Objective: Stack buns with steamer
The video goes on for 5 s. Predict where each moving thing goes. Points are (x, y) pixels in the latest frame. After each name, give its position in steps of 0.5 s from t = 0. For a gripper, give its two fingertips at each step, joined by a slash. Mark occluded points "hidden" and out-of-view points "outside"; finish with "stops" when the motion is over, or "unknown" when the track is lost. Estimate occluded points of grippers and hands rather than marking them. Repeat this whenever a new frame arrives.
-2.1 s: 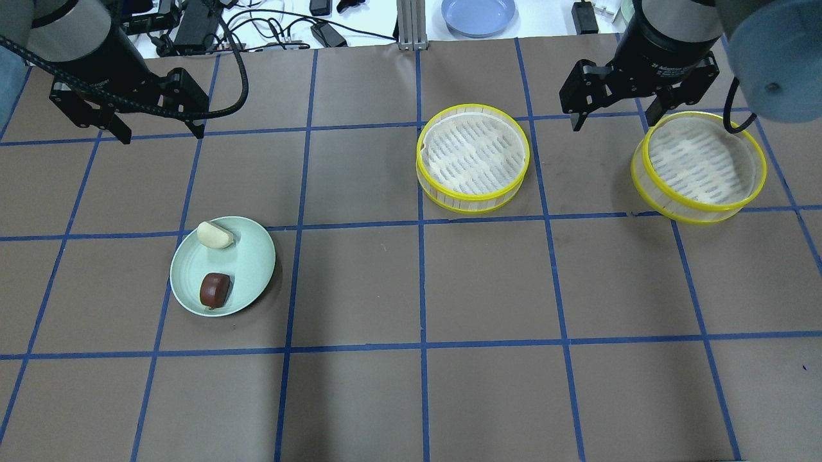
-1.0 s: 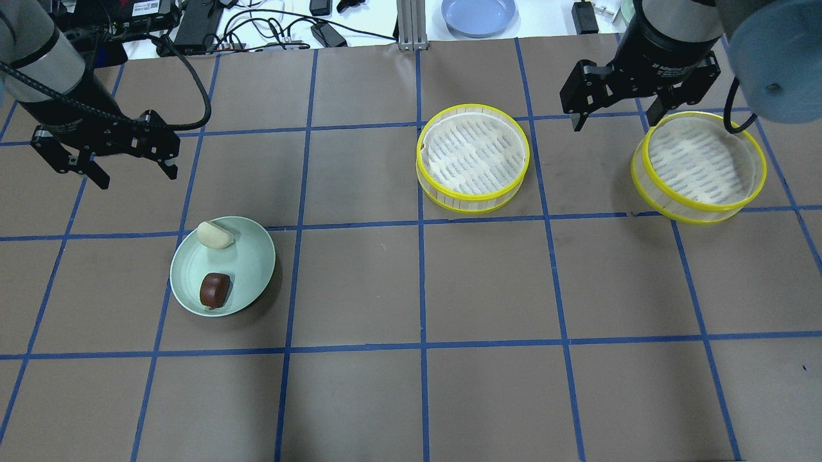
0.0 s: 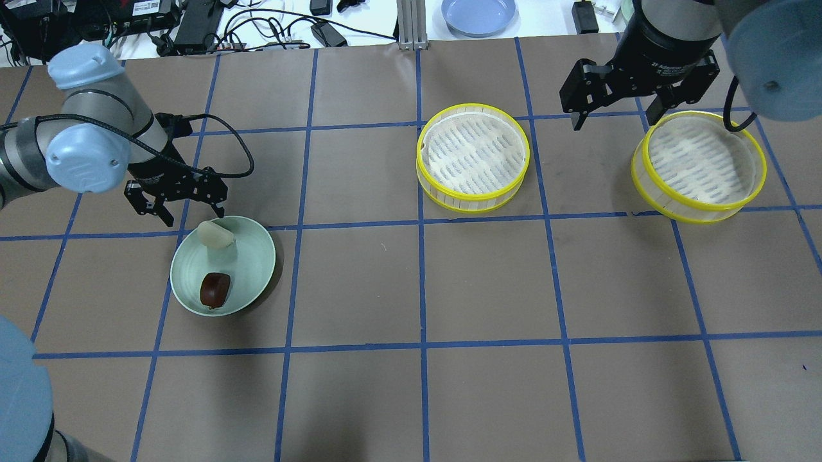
white bun: (214, 235) (214, 235) (216, 234) (238, 191) (312, 153) (380, 131) (425, 134) (445, 149) (444, 166) stops
robot's left gripper: (173, 224)/(220, 216) (190, 239)/(234, 231) (210, 234)/(225, 231) (231, 191)/(237, 188) (311, 139)/(314, 137) (380, 125)/(382, 122) (422, 129)/(424, 126) (442, 145)/(451, 134) (431, 151)/(458, 113) (408, 126)/(440, 92) (304, 130)/(347, 111)
robot's right gripper: (577, 125)/(645, 121) (577, 126)/(645, 122) (577, 126)/(645, 122) (577, 126)/(645, 122) (585, 125)/(651, 117) (669, 113)/(735, 110) (774, 129)/outside (797, 142)/outside (765, 150)/(808, 144) (739, 153)/(780, 146) (736, 162)/(764, 156)

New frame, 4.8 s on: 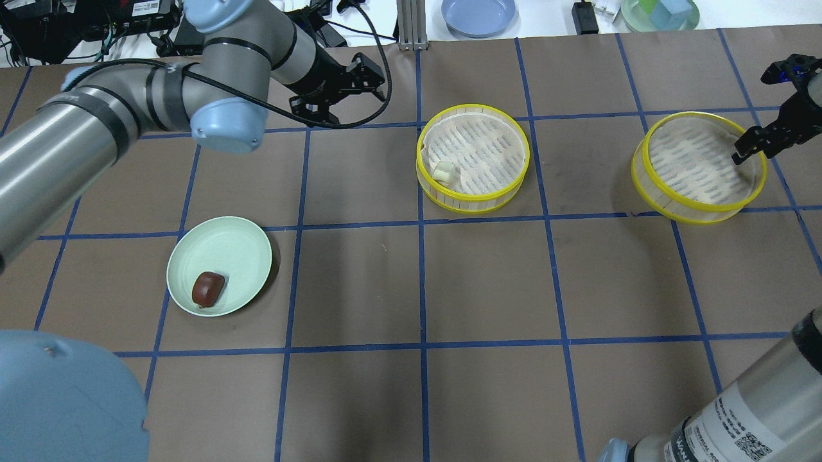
brown bun: (208, 289) (208, 289) (208, 289) (208, 289) (208, 289) (208, 289) (207, 284) (188, 242) (181, 205) (179, 162) (196, 147)
yellow-rimmed steamer basket: (699, 167) (694, 168) (697, 174) (691, 150) (619, 125) (540, 106) (483, 130) (478, 127) (477, 129) (477, 137) (475, 137)
robot's left gripper: (345, 124)/(384, 99) (246, 150)/(291, 144) (181, 215)/(221, 220) (173, 260)/(212, 264) (185, 275)/(222, 277) (194, 280)/(226, 281) (208, 278)/(215, 279) (191, 239)/(195, 239) (178, 195)/(181, 194) (176, 155)/(180, 154) (190, 136)/(194, 135)
robot's right gripper: (737, 158)/(772, 152) (739, 165)/(751, 162) (745, 161)/(748, 161) (752, 141)/(756, 141) (698, 115)/(703, 115) (597, 112)/(602, 112) (542, 140)/(546, 142) (534, 142)/(538, 143) (532, 141)/(536, 143) (531, 150)/(536, 151) (531, 152)/(535, 153)

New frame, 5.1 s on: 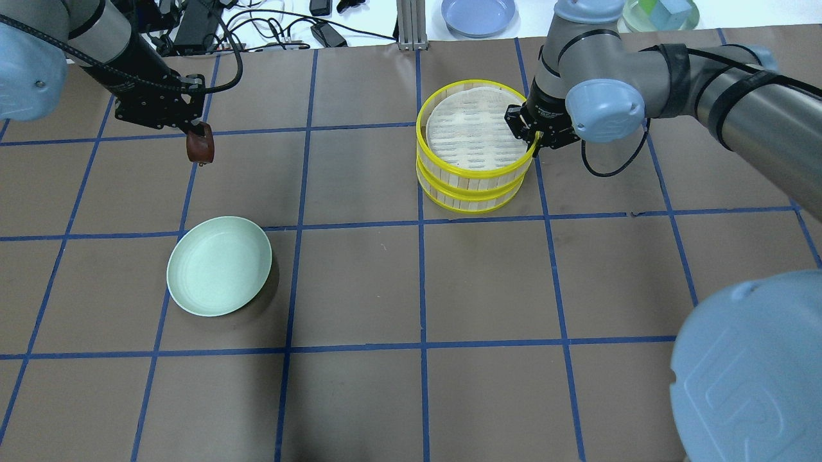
brown bun: (200, 144) (239, 144) (263, 145) (272, 145) (273, 144) (278, 143) (283, 141) (293, 138) (327, 137) (400, 127) (442, 124)
robot's left gripper: (198, 135)/(202, 134) (234, 136)/(238, 135) (261, 136)/(264, 135) (268, 135)/(271, 134) (268, 135)/(271, 133) (270, 135)/(273, 133) (276, 132)/(279, 130) (283, 129)/(286, 127) (319, 130)/(322, 127) (393, 121)/(395, 118) (434, 119)/(436, 115)
robot's right gripper: (530, 152)/(534, 153) (521, 152)/(526, 153) (521, 151)/(528, 153) (526, 146)/(539, 150) (524, 139)/(562, 147) (528, 135)/(575, 144) (539, 134)/(587, 142) (550, 113)/(602, 123) (564, 114)/(629, 126) (568, 139)/(641, 144) (574, 142)/(647, 143)

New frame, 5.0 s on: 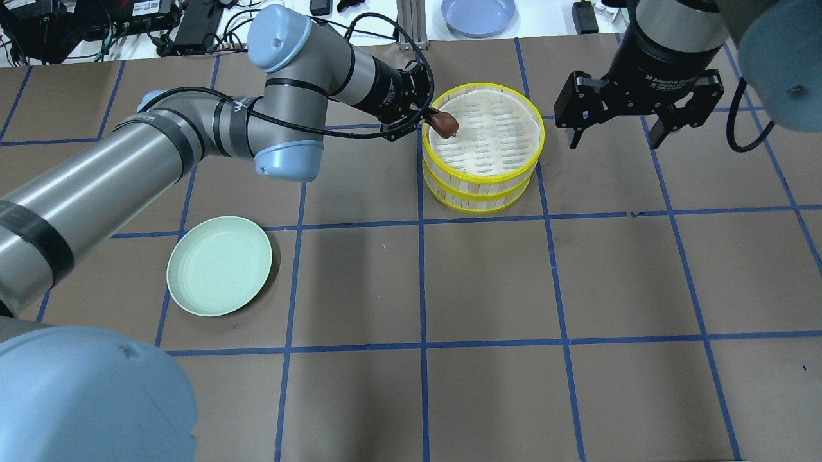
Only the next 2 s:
brown bun: (442, 123) (446, 137) (451, 140) stops
robot's left gripper: (433, 119)/(434, 116) (441, 133)/(453, 105) (443, 131)/(462, 83) (384, 109)/(417, 70) (249, 115)/(303, 104)

